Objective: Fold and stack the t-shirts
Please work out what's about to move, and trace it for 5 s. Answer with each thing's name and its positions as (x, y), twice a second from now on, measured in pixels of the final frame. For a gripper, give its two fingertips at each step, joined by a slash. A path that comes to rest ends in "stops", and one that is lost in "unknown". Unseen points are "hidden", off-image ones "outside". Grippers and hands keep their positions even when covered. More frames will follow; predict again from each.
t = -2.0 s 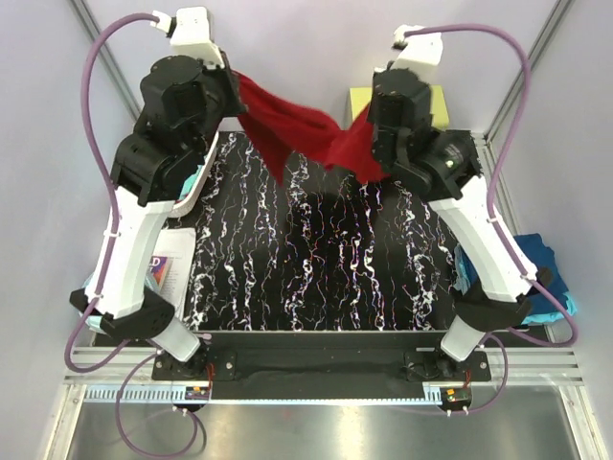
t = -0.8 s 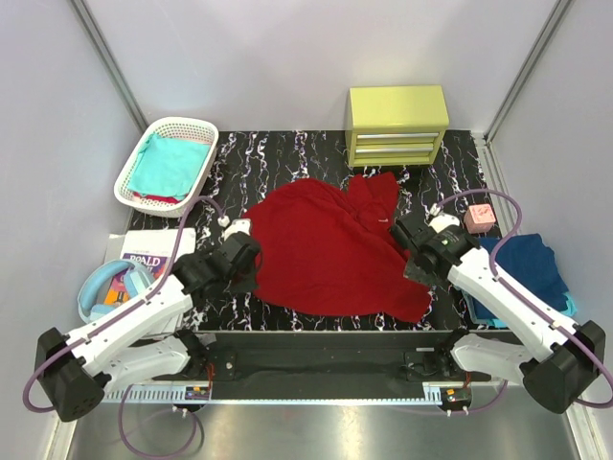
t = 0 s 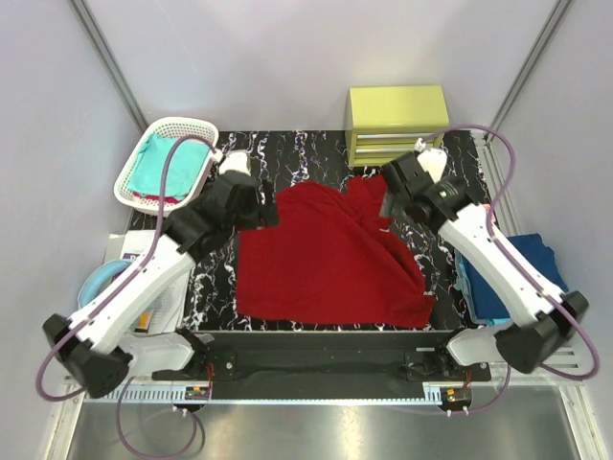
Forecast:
red t-shirt: (329, 258) (329, 258) (329, 258) (329, 258) (332, 253) (334, 251) (334, 250) (334, 250) (334, 250) (311, 238) (302, 223)
left gripper: (245, 227)/(274, 224) (260, 220)/(288, 220) (264, 217)/(292, 216) (265, 219)/(292, 218) (265, 222)/(292, 221) (265, 225)/(292, 224) (259, 217)/(286, 216) (255, 205)/(282, 204) (262, 203)/(274, 202) (253, 180)/(261, 179) (241, 168)/(263, 167)
right gripper: (385, 215)/(412, 221) (377, 200)/(402, 205) (372, 183)/(396, 188) (379, 193)/(386, 195) (407, 168)/(413, 170) (411, 161)/(422, 165) (366, 161)/(390, 165) (359, 198)/(386, 202) (363, 212)/(390, 216) (368, 222)/(395, 226) (375, 240)/(402, 243)

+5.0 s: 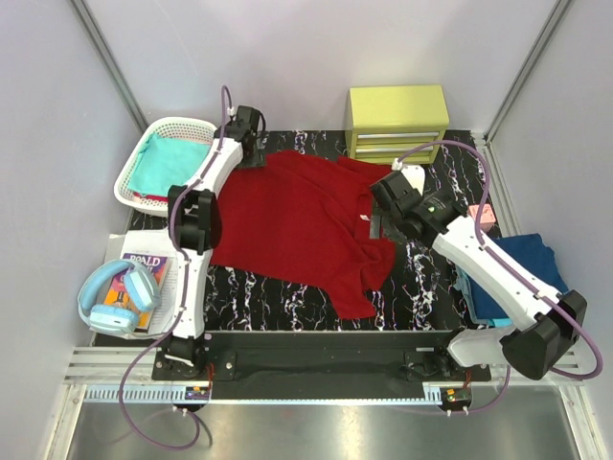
red t-shirt: (302, 223) (302, 223) (302, 223) (302, 224) (307, 234) (311, 243) (312, 244) stops
left gripper: (240, 167)/(262, 166) (249, 208)/(276, 208) (247, 230)/(276, 229) (245, 234)/(274, 233) (245, 235)/(274, 234) (246, 237)/(276, 236) (246, 244)/(276, 243) (246, 252)/(274, 252) (247, 255)/(276, 254) (249, 257)/(278, 257) (251, 260)/(282, 260)
right gripper: (375, 238)/(402, 241) (366, 292)/(397, 292) (341, 301)/(376, 299) (351, 303)/(367, 302) (367, 318)/(375, 318) (356, 283)/(382, 287) (353, 226)/(385, 232) (365, 187)/(390, 192) (378, 191)/(395, 195) (391, 195)/(401, 198) (403, 196)/(409, 198)

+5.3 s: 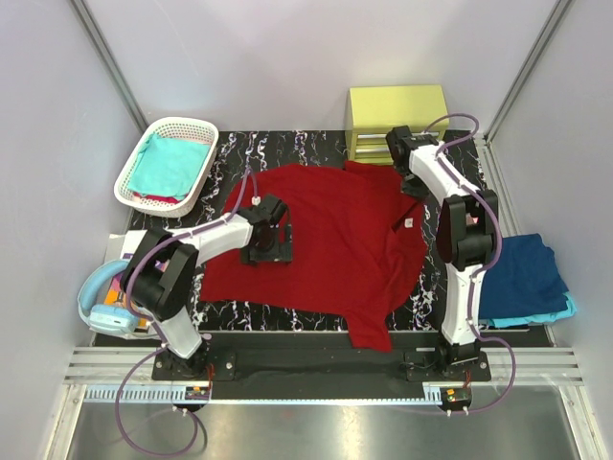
left gripper: (253, 263)/(286, 261) (253, 263)/(286, 261) (256, 249)/(291, 247) (259, 182)/(287, 180) (263, 176)/(289, 174) (251, 162)/(272, 160) (245, 175)/(261, 172) (251, 178)/(258, 177) (248, 172)/(255, 171) (253, 184)/(268, 183) (259, 196)/(281, 195)
right gripper: (410, 195)/(416, 196) (432, 209)/(438, 212) (410, 170)/(435, 179) (391, 194)/(419, 202) (382, 209)/(411, 215) (380, 213)/(410, 219) (381, 216)/(411, 222) (380, 218)/(411, 225) (379, 224)/(412, 231) (376, 225)/(410, 232) (373, 226)/(407, 233)

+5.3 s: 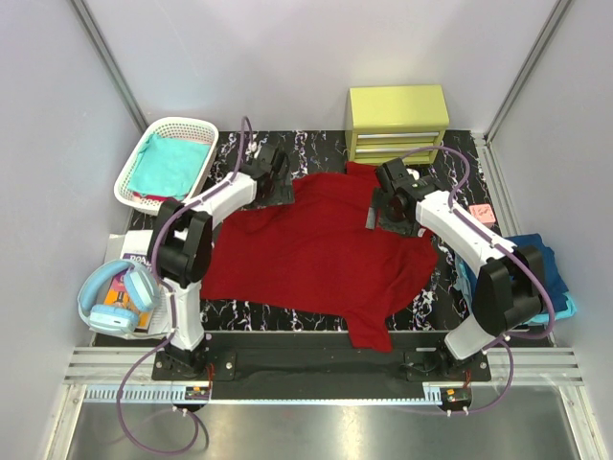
left gripper: (262, 204)/(289, 202) (267, 199)/(283, 197) (270, 197)/(278, 196) (272, 210)/(279, 209) (277, 228)/(288, 227) (256, 214)/(269, 213) (246, 211)/(259, 210) (251, 220)/(258, 219) (249, 176)/(256, 175) (248, 169)/(254, 168) (234, 167)/(240, 166)
right gripper: (371, 227)/(406, 234) (371, 230)/(406, 236) (371, 231)/(406, 238) (370, 232)/(406, 238) (370, 233)/(406, 240) (372, 237)/(408, 244) (373, 239)/(409, 245) (373, 239)/(409, 245) (373, 239)/(409, 245) (379, 239)/(416, 247) (381, 248)/(418, 255)

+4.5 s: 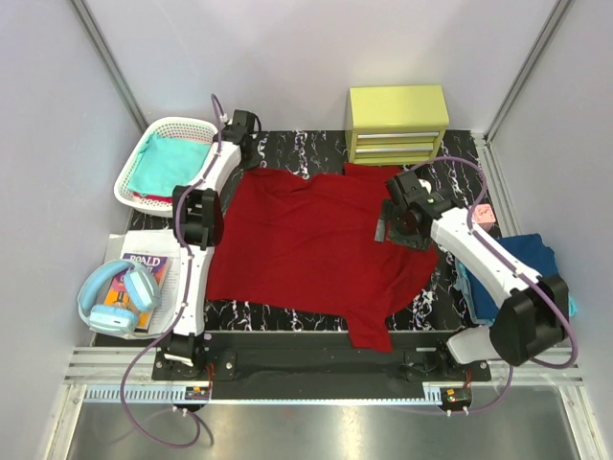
red t-shirt: (321, 244) (319, 244) (318, 244) (318, 244) (320, 244) (325, 243) (330, 241) (335, 241) stops
left gripper: (248, 169)/(254, 168) (232, 167)/(238, 166) (227, 165)/(242, 163) (237, 210)/(264, 208) (246, 246)/(277, 245) (248, 255)/(278, 255) (249, 263)/(279, 263) (250, 268)/(279, 268) (248, 274)/(277, 273) (250, 273)/(280, 273) (253, 270)/(283, 269)
right gripper: (379, 240)/(417, 247) (381, 249)/(418, 255) (378, 252)/(415, 259) (364, 237)/(399, 243) (360, 221)/(388, 227) (369, 214)/(385, 217) (372, 207)/(383, 210) (356, 224)/(391, 233) (384, 297)/(418, 311) (386, 304)/(416, 316) (375, 299)/(401, 310)

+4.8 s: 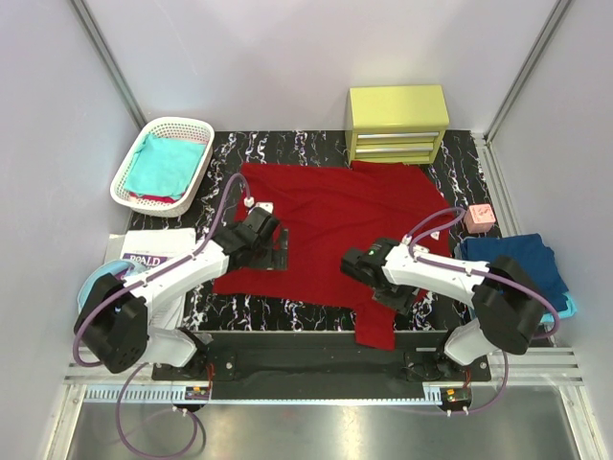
left gripper: (253, 269)/(283, 268) (252, 270)/(283, 271) (240, 277)/(269, 274) (229, 283)/(255, 277) (226, 287)/(241, 282) (231, 294)/(238, 291) (232, 302)/(239, 300) (229, 310)/(235, 307) (229, 305)/(241, 300) (234, 287)/(258, 276) (240, 281)/(267, 270)
right gripper: (377, 300)/(404, 311) (368, 295)/(395, 308) (367, 294)/(395, 306) (366, 292)/(395, 304) (366, 291)/(396, 303) (372, 278)/(402, 291) (381, 252)/(409, 264) (388, 226)/(412, 237) (389, 227)/(412, 237) (382, 261)/(409, 270) (378, 306)/(406, 312)

